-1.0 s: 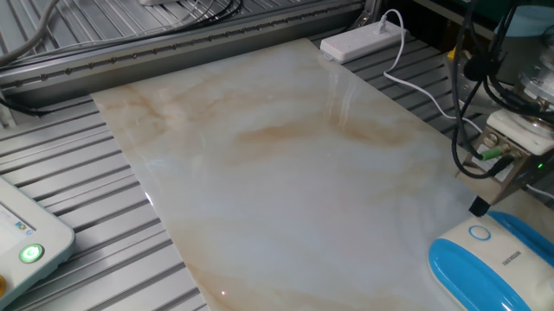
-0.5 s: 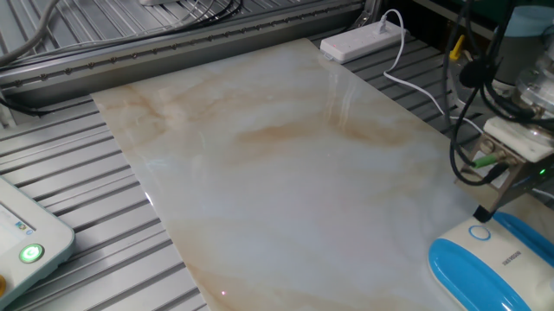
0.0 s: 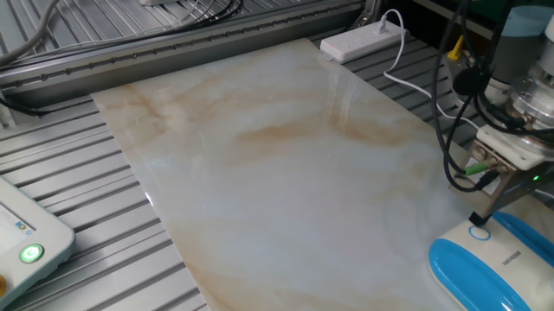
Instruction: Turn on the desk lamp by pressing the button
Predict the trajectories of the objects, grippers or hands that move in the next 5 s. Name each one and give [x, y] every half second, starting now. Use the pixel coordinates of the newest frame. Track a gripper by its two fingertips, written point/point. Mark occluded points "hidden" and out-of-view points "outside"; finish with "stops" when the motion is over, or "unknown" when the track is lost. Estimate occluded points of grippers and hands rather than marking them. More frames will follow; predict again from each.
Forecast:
gripper: [481, 217]/[478, 218] [485, 222]/[482, 224] [482, 228]/[479, 230] [482, 221]/[478, 223] [488, 210]/[485, 212] [488, 217]/[485, 219] [485, 222]/[481, 224] [482, 222]/[479, 224] [483, 222]/[480, 224] [483, 222]/[479, 224] [481, 227]/[478, 229]

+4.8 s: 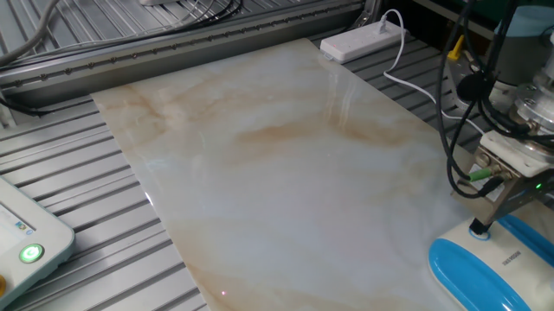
gripper: [482, 225]/[479, 226] [479, 227]/[475, 228] [473, 211]/[470, 213] [483, 202]/[480, 204] [485, 211]/[482, 213] [484, 219]/[481, 221] [483, 224]/[480, 226] [480, 230]/[476, 232] [478, 231]/[474, 232] [486, 218]/[482, 220] [479, 214]/[475, 215]

